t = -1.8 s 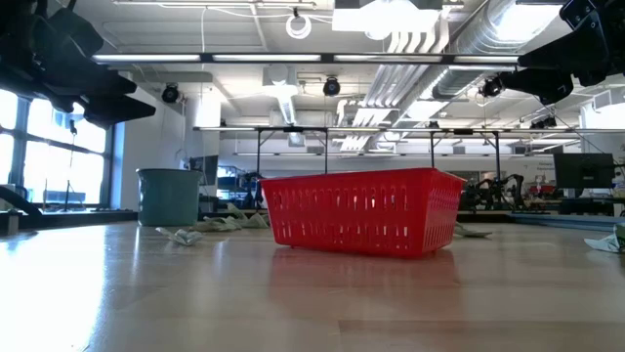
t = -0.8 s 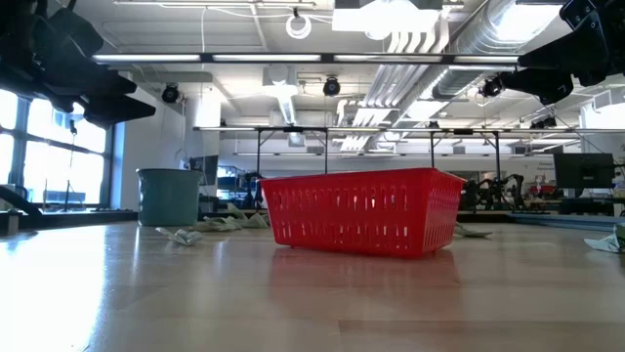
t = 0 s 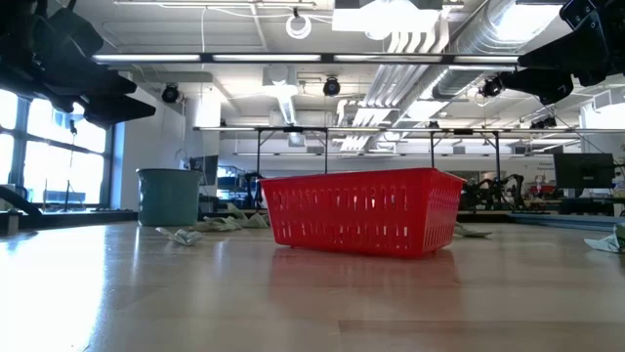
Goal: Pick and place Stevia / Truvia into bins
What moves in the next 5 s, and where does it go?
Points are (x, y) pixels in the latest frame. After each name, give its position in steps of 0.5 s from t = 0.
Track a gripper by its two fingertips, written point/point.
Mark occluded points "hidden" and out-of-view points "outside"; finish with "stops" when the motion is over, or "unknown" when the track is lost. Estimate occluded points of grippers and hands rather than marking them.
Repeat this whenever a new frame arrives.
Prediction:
robot's left gripper: (157, 113)/(137, 89) (157, 113)/(137, 89) (157, 113)/(137, 89) (164, 94)/(156, 47) (164, 93)/(164, 41) (163, 97)/(165, 47) (162, 102)/(166, 53) (161, 108)/(166, 59) (162, 107)/(164, 56) (158, 120)/(163, 72) (157, 122)/(163, 74)
robot's right gripper: (519, 62)/(499, 81) (519, 62)/(499, 81) (519, 62)/(499, 81) (519, 62)/(499, 81) (508, 20)/(493, 48) outside outside (472, 69)/(486, 117) (585, 150)/outside (582, 200)/outside (603, 242)/outside

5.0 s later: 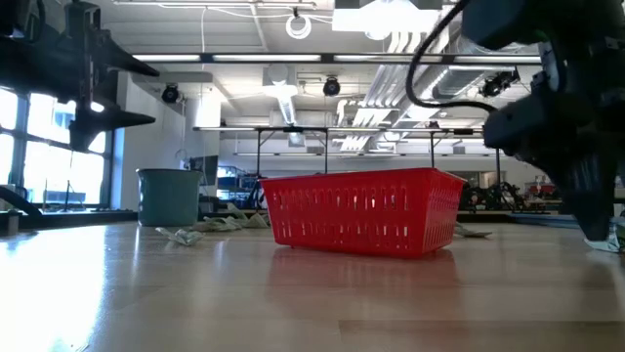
crumpled sweetener packet: (609, 241) (555, 213) (501, 185) hidden hidden hidden (396, 236) stops
crumpled sweetener packet: (181, 236) (181, 236) (181, 236) (181, 236) (181, 236) (181, 236) (181, 236) (181, 235) (181, 234) (196, 221) (281, 146)
robot's left gripper: (157, 122)/(163, 74) (156, 125)/(163, 77) (156, 125)/(163, 77) (157, 122)/(163, 74) (154, 129)/(158, 74) (173, 137)/(162, 110) (204, 155)/(178, 142) (204, 193)/(167, 191) (194, 233)/(162, 239) (189, 228)/(187, 229) (294, 123)/(293, 123)
robot's right gripper: (603, 242)/outside (619, 252)/outside (531, 209)/(532, 209) (391, 159)/(393, 162) (362, 131)/(375, 153) (443, 147)/(442, 156) (463, 154)/(455, 156) (551, 190)/(532, 187) (549, 192)/(542, 191) (538, 190)/(535, 190) (539, 190)/(529, 186)

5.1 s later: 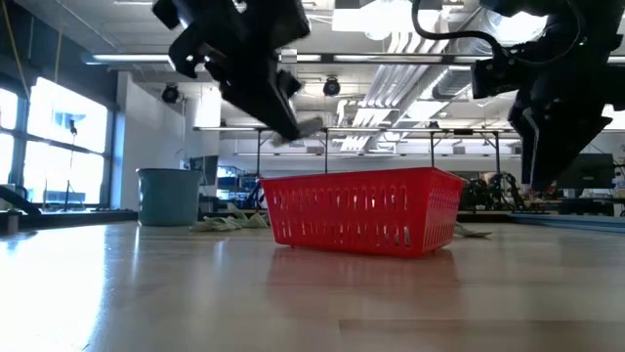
crumpled sweetener packet: (298, 131) (353, 234) stops
robot's left gripper: (301, 141)/(298, 140) (311, 165)/(299, 157) (218, 158)/(211, 155) (177, 182)/(169, 181) (189, 159)/(191, 159) (200, 187)/(204, 185) (221, 206)/(234, 202) (214, 223)/(224, 224) (251, 201)/(254, 200) (320, 128)/(320, 120) (326, 154)/(331, 139)
robot's right gripper: (535, 191)/(524, 186) (483, 188)/(467, 184) (473, 234)/(451, 230) (467, 237)/(466, 237) (384, 128)/(383, 132) (381, 135)/(379, 150) (415, 145)/(415, 154) (413, 147)/(413, 154) (421, 144)/(420, 151) (447, 145)/(436, 150) (433, 174)/(420, 179)

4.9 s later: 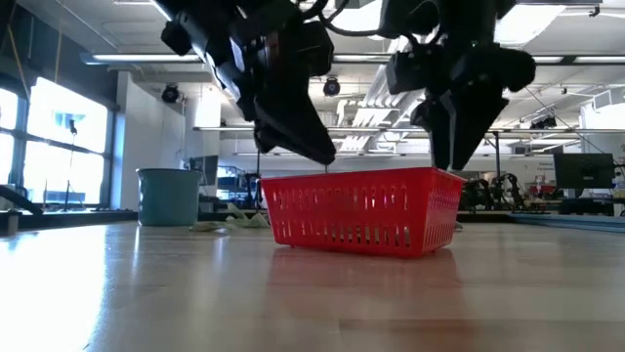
green and white sweetener packet: (209, 227) (209, 227) (209, 227) (209, 227) (210, 227) (211, 226) (213, 226) (266, 172) (327, 110) hidden hidden
robot's left gripper: (329, 160)/(332, 150) (266, 140)/(272, 129) (237, 139)/(240, 133) (221, 151)/(224, 150) (202, 189)/(210, 187) (198, 203)/(212, 202) (198, 230)/(206, 233) (235, 202)/(236, 202) (309, 136)/(309, 129) (312, 172)/(318, 137) (229, 160)/(234, 142)
robot's right gripper: (452, 169)/(436, 175) (378, 184)/(377, 188) (364, 223)/(366, 223) (351, 198)/(352, 198) (394, 124)/(393, 128) (388, 130)/(386, 155) (397, 144)/(397, 161) (389, 127)/(389, 136) (409, 124)/(410, 129) (440, 163)/(435, 162) (450, 200)/(432, 200)

